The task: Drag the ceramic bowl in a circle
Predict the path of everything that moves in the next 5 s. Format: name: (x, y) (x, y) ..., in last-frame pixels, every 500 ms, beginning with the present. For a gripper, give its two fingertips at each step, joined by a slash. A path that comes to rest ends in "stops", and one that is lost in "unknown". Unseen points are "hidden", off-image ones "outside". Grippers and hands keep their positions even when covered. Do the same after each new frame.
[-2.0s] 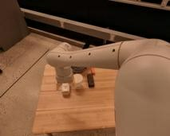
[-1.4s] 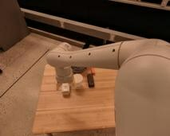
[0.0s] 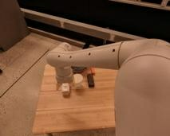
robot's right gripper: (58, 91)/(75, 89) (66, 85)/(82, 86) (83, 73)/(98, 75) (86, 65)/(100, 64) (89, 62)/(103, 61) (89, 62)/(102, 60) (89, 62)/(102, 60) (83, 61)/(95, 58) (82, 63)/(93, 60) (79, 66)/(90, 63) (80, 69)/(91, 67)

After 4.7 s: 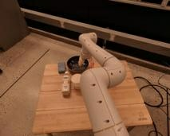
black ceramic bowl: (78, 65) (77, 67) (76, 69) (77, 71) (78, 69) (78, 68) (76, 67) (79, 66) (83, 68) (83, 69) (80, 69)
white paper cup: (77, 81) (77, 81) (77, 81) (80, 85) (80, 83) stops
robot's right gripper: (79, 67)/(90, 65) (82, 69)/(90, 67) (86, 69)/(87, 68) (87, 69)/(88, 69) (88, 65)/(89, 65) (86, 64)/(87, 64) (84, 62)/(85, 62) (87, 61)/(88, 60) (94, 65)/(95, 65) (92, 65)/(92, 64) (89, 64)/(90, 63)

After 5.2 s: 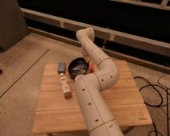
black ceramic bowl: (79, 69) (75, 69) (79, 70) (85, 69) (89, 67) (86, 65) (78, 65) (73, 65) (75, 67) (78, 67) (81, 70)
robot's right gripper: (86, 63)/(87, 63) (84, 64)/(85, 64) (89, 64)/(90, 64) (97, 64)/(98, 64) (97, 62)/(98, 61) (93, 59)/(94, 59) (84, 59)/(85, 58) (80, 59)/(81, 59) (83, 61)/(84, 61) (84, 60)/(85, 60) (88, 64)/(89, 63)

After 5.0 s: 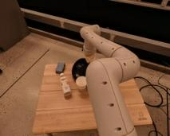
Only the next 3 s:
black ceramic bowl: (81, 70) (82, 71) (81, 69) (73, 70) (67, 74) (75, 76) (82, 78)
white plastic bottle: (66, 87) (66, 87) (66, 87) (64, 87) (61, 89) (60, 91) (60, 92)
white paper cup: (82, 84) (82, 85) hidden hidden hidden hidden (92, 94)
robot's right gripper: (88, 64)/(89, 63) (88, 64)/(89, 64) (87, 61)/(88, 61) (80, 62)/(80, 62) (75, 67)/(76, 66) (83, 71)/(84, 71) (92, 68)/(93, 68)

